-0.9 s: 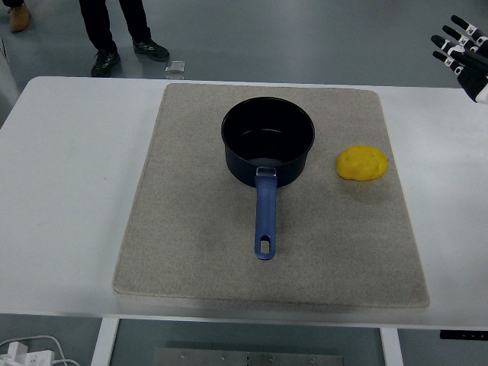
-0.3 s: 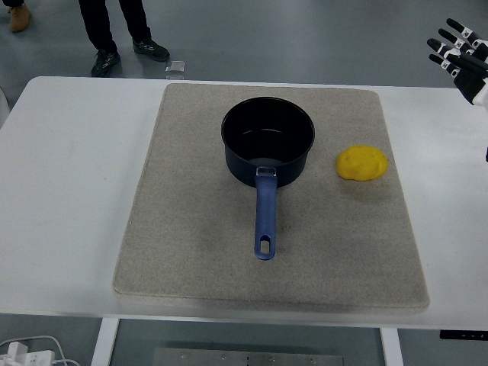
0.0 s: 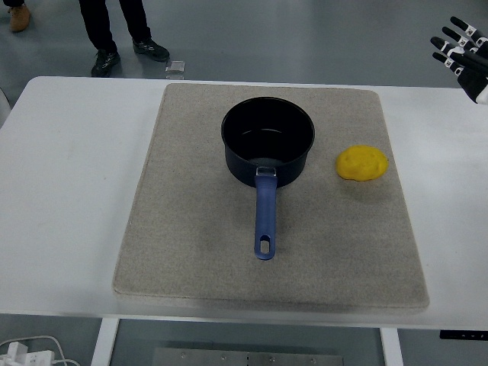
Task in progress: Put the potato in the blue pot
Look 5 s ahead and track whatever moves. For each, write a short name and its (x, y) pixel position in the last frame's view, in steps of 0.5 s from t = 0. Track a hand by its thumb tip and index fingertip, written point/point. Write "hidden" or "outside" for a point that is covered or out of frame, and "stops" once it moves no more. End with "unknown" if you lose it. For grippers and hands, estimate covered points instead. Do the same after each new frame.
yellow potato: (361, 163) (361, 163) (361, 163) (361, 163) (361, 163) (361, 163) (361, 163) (361, 161) (361, 156) (384, 120) (398, 81)
five-fingered robot hand: (451, 55)/(451, 18) (412, 76)/(421, 42) (385, 115)/(384, 71) (364, 157)/(351, 107) (358, 176)/(343, 126) (358, 183)/(343, 136) (360, 184)/(345, 143) (361, 181)/(346, 144) (361, 177)/(346, 140) (383, 140)/(369, 103) (395, 104)/(386, 63)

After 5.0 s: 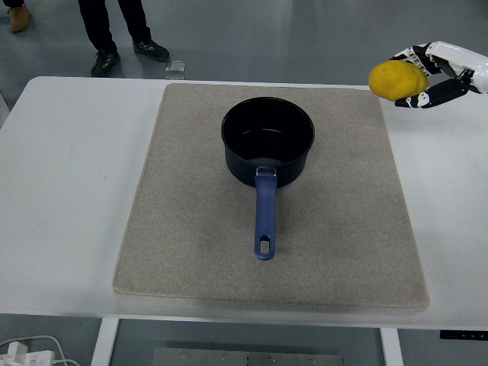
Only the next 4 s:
yellow potato: (398, 81) (314, 72) (274, 84) (256, 113) (258, 116) (257, 128) (260, 153) (266, 160) (266, 160)
five-fingered robot hand: (395, 104)/(386, 63) (314, 95)/(301, 53) (276, 106)/(259, 66) (259, 134)/(242, 95) (261, 137)/(243, 98) (265, 136)/(246, 92) (277, 128)/(259, 76) (332, 87)/(337, 43) (387, 62)/(402, 34)

